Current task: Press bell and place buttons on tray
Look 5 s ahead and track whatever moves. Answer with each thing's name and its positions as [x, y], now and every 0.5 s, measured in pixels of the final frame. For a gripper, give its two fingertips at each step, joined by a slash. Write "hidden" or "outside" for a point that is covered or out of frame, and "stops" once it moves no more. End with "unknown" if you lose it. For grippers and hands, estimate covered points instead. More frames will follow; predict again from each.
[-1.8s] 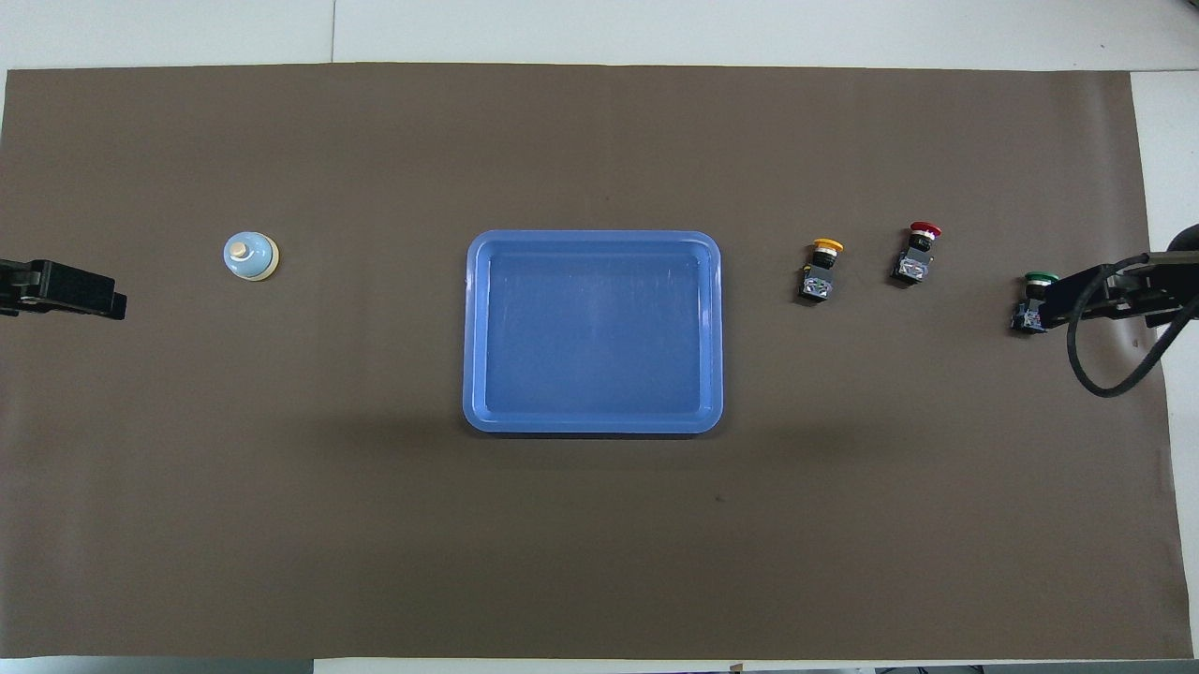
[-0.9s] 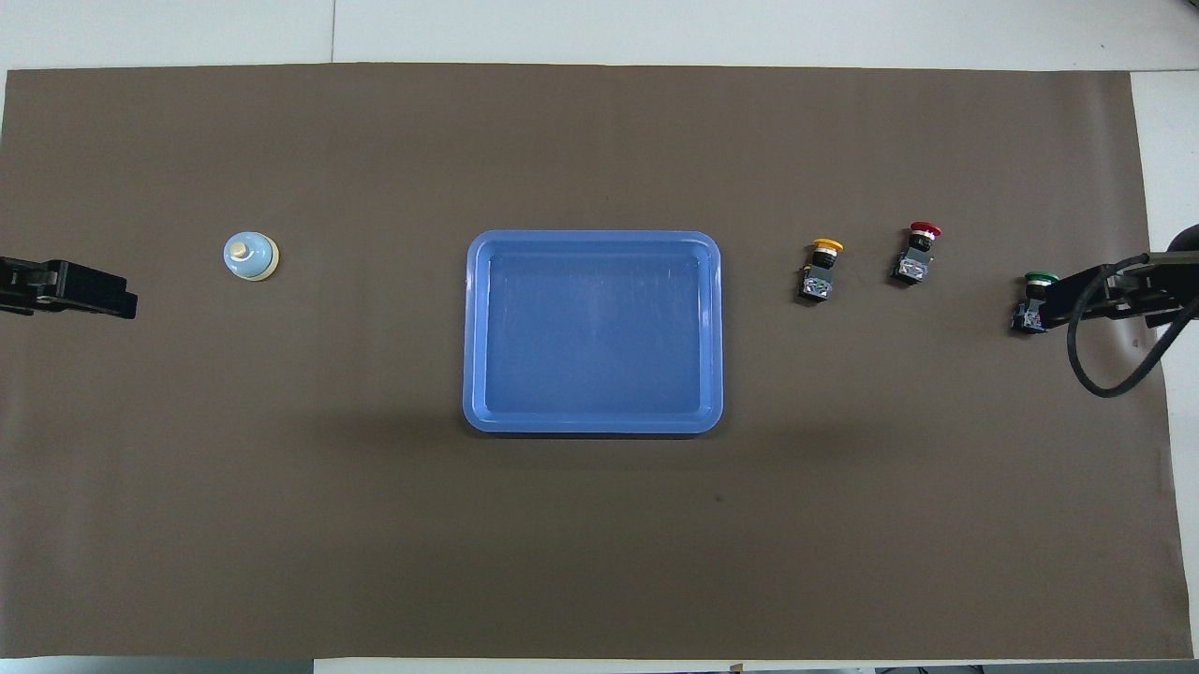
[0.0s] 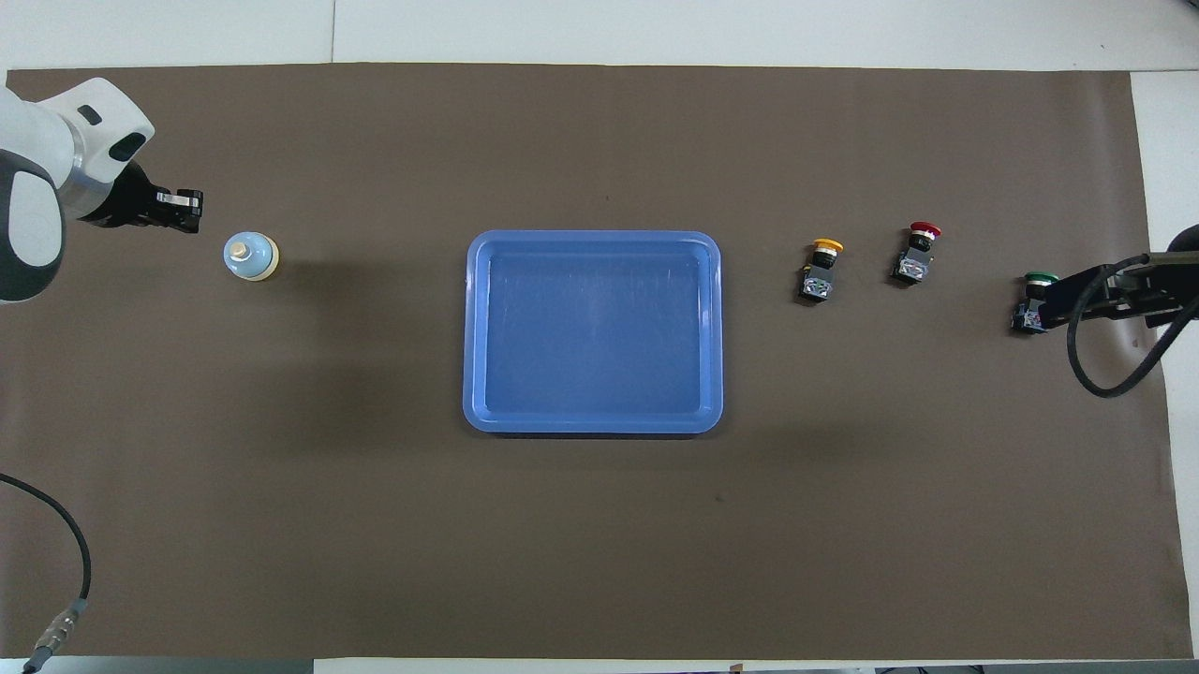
robot's left gripper: [184, 227]/[183, 227] [204, 234]/[204, 234] [224, 249]/[223, 249] [220, 257]/[219, 257] [150, 273]/[122, 274] [97, 325]/outside [98, 314]/outside [126, 316]/[21, 315] [127, 322]/[22, 322] stops
robot's right gripper: [1147, 315]/[1048, 316] [1147, 315]/[1048, 316] [1147, 315]/[1048, 316] [1147, 315]/[1048, 316] [1147, 315]/[1048, 316] [1147, 315]/[1048, 316] [1153, 318]/[1054, 318] [1154, 325]/[1054, 325] [1148, 311]/[1049, 311] [1070, 285]/[982, 279] [941, 260]/[867, 250]

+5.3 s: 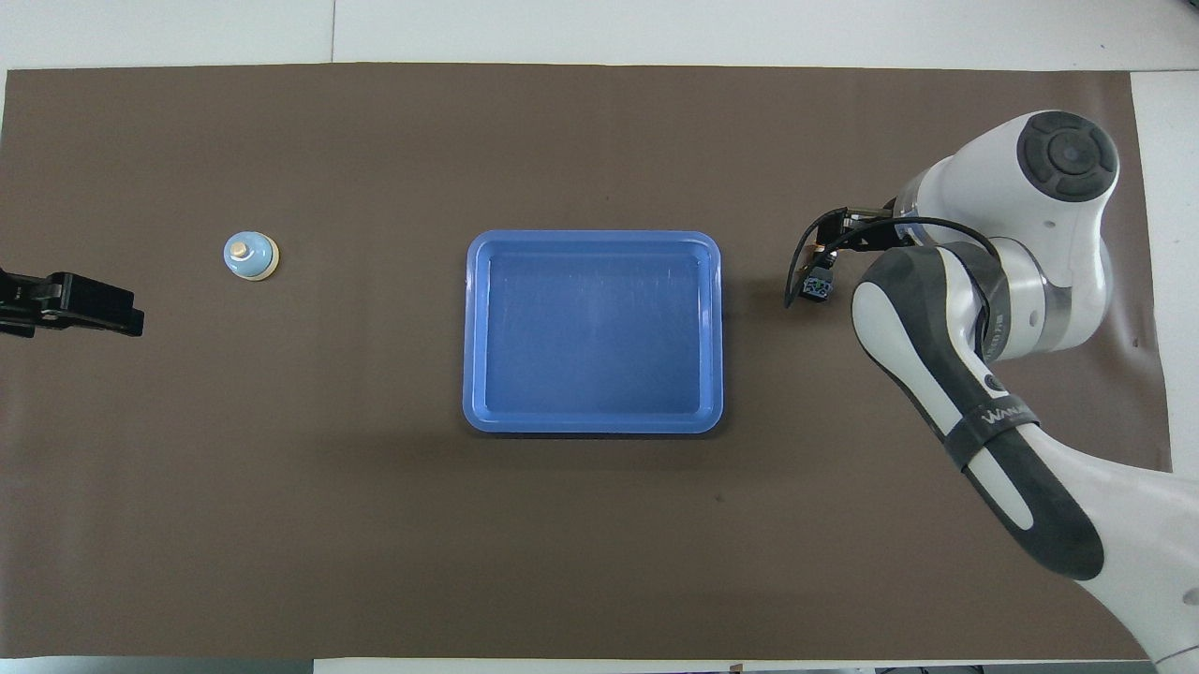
yellow push button: [821, 271] [821, 271] hidden hidden hidden hidden [658, 315] stops
robot's right gripper: [900, 255]/[830, 245] [853, 262]/[788, 253] [852, 274]/[788, 267] [831, 274]/[803, 271] [830, 250]/[801, 248] [686, 285]/[655, 282] [658, 310]/[631, 307] [668, 319]/[642, 316] [710, 312]/[646, 297] [885, 246]/[812, 223] [977, 239]/[907, 222]

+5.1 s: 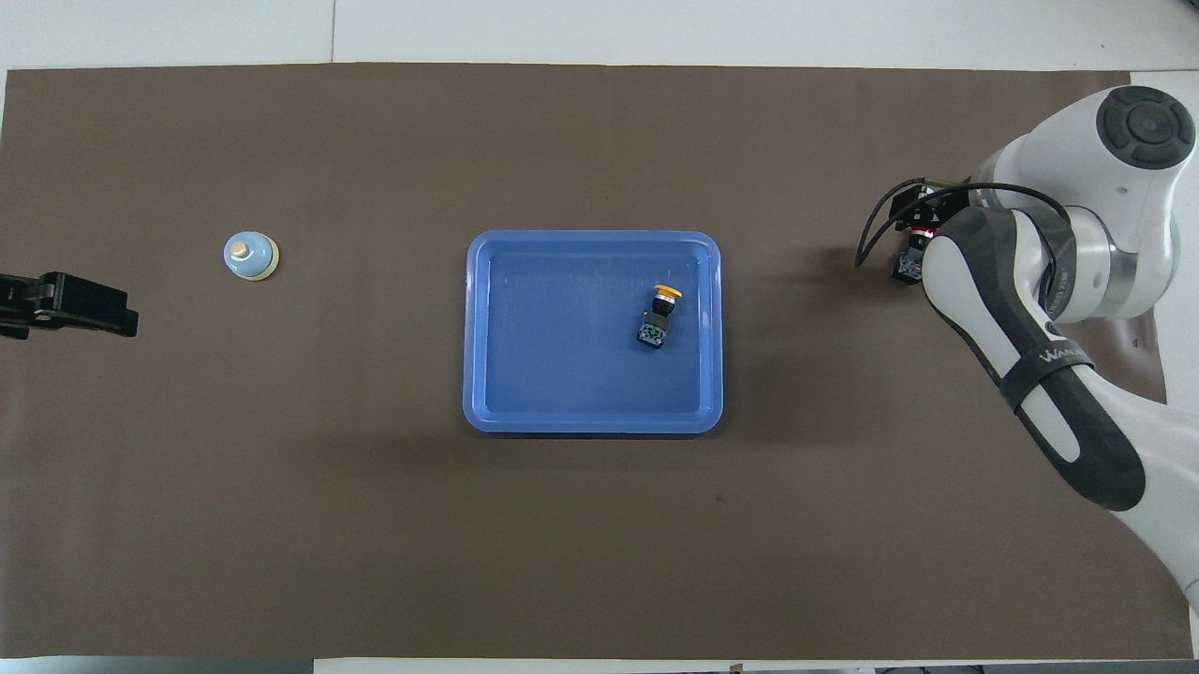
red push button: [916, 253] hidden hidden [911, 225] [869, 223] hidden hidden hidden hidden [570, 356] [570, 356]
robot's right gripper: [971, 240]/[902, 223] [942, 244]/[879, 228] [923, 250]/[882, 240] [921, 241]/[893, 234] [867, 215]/[836, 209] [662, 268]/[631, 262] [602, 300]/[573, 295] [605, 324]/[578, 321] [595, 346]/[561, 341] [628, 335]/[562, 322] [808, 253]/[734, 226]

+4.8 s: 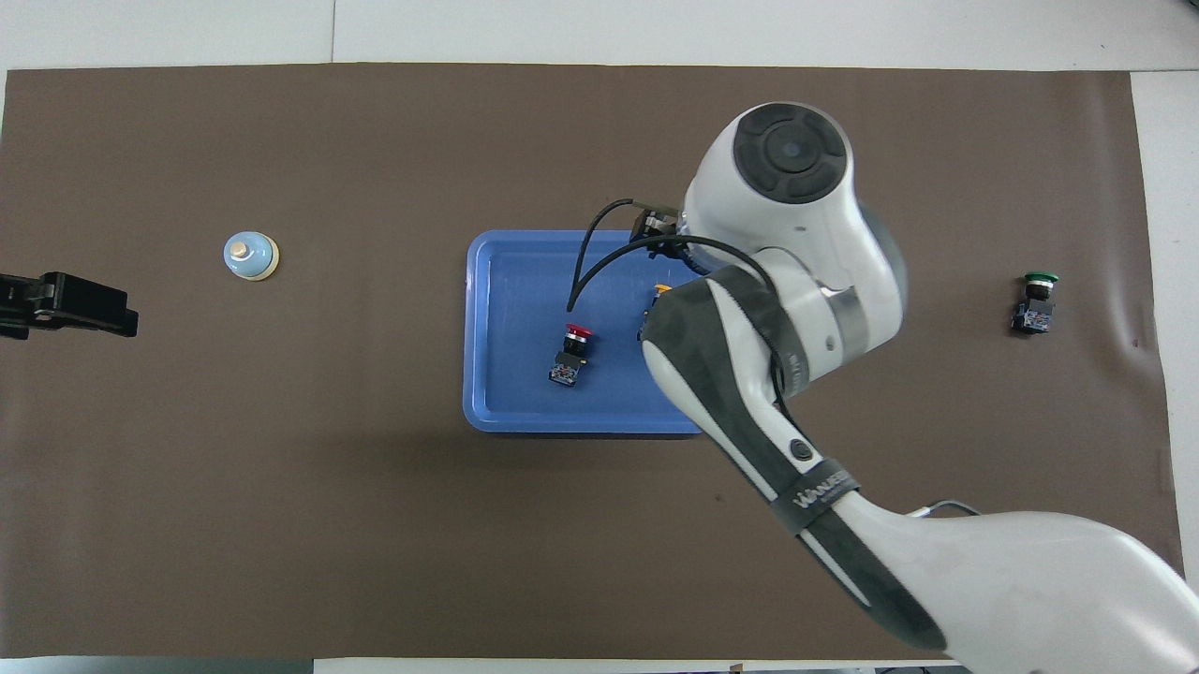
green push button: [1034, 303] [1034, 303] [1034, 303] [1034, 303] [1034, 303] [1032, 303] [1026, 300] [1023, 280] [926, 232] hidden hidden
robot's right gripper: [727, 277]/[657, 252] [956, 226]/[878, 204] [1087, 241]/[1009, 231] [1078, 271]/[1009, 261] [1059, 290]/[994, 280] [1054, 301]/[994, 291] [1034, 301]/[1006, 297] [1025, 264]/[995, 261] [844, 224]/[813, 217] [615, 284]/[584, 275] [544, 322]/[514, 314]

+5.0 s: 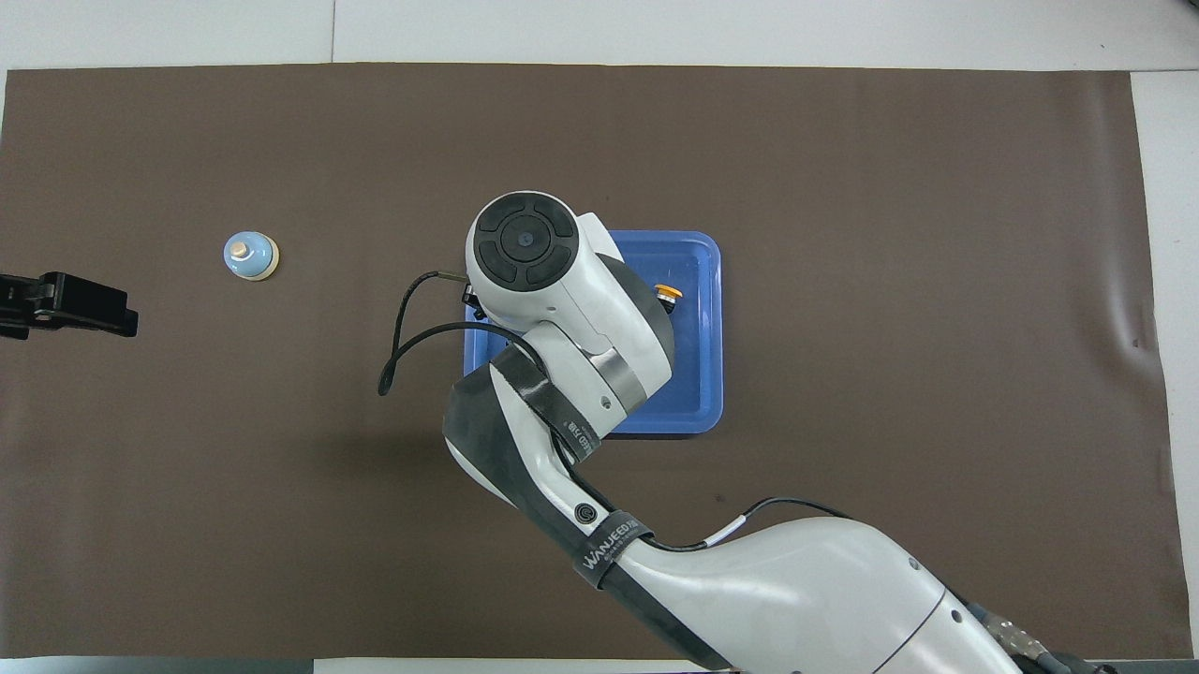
robot's left gripper: [124, 327]/[18, 332] [124, 327]/[18, 332] [124, 327]/[18, 332] [124, 327]/[18, 332] [124, 327]/[18, 332] [124, 327]/[18, 332] [124, 327]/[18, 332] [124, 327]/[18, 332] [124, 327]/[18, 332] [124, 327]/[18, 332] [128, 307]/[72, 310]
robot's right gripper: [545, 322]/[515, 314] [535, 348]/[506, 342] [521, 370]/[493, 365] [532, 376]/[478, 364] [579, 344]/[512, 322] [729, 265]/[656, 237] [905, 216]/[824, 203] [1031, 224]/[942, 223] [1131, 297]/[1030, 292] [1162, 313]/[1060, 312] [1155, 311]/[1054, 310]

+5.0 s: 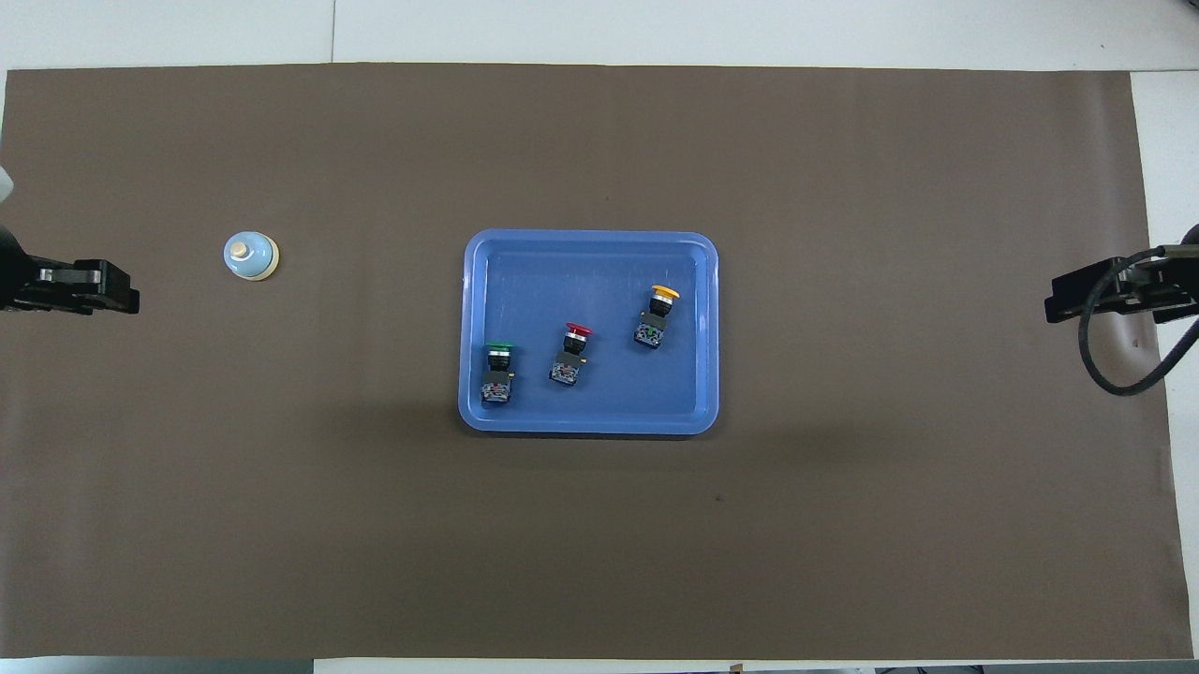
robot's left gripper: [128, 304]/[78, 307] [199, 255]/[198, 255] [226, 249]/[225, 249] [223, 249]/[223, 249] [218, 246]/[217, 246] [229, 252]/[228, 252] [224, 253]/[223, 253] [165, 266]/[114, 269] [100, 309]/outside [76, 319]/outside [101, 329]/outside

